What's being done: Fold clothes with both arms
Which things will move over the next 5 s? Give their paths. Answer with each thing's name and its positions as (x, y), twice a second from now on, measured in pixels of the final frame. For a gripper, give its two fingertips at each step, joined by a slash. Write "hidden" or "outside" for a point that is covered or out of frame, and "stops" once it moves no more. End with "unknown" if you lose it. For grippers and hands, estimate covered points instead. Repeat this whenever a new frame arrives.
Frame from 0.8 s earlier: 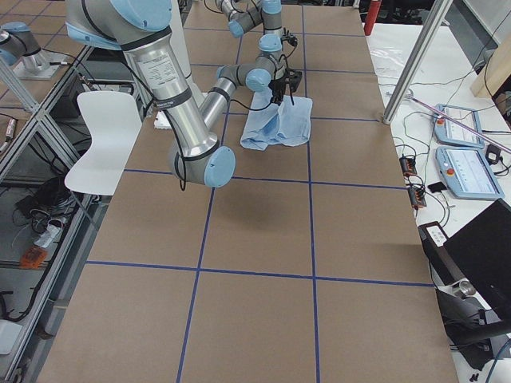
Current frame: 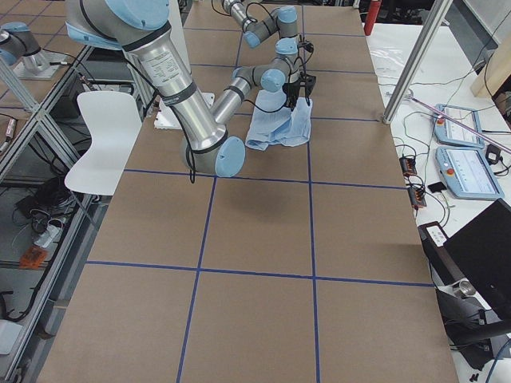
robot's left gripper: (296, 87)/(296, 87) (298, 89)/(298, 90) (297, 88)/(299, 90) (299, 79)/(306, 85) (304, 60)/(307, 67) (310, 23)/(309, 31) outside/(305, 3) outside outside outside outside
robot's right gripper: (295, 111)/(295, 112) (299, 113)/(299, 113) (303, 108)/(299, 117) (307, 106)/(300, 120) (320, 125)/(317, 140) (326, 160)/(328, 179) (309, 204)/(315, 227) (293, 231)/(301, 257) (281, 245)/(285, 272) (283, 239)/(280, 267) (282, 236)/(279, 264)

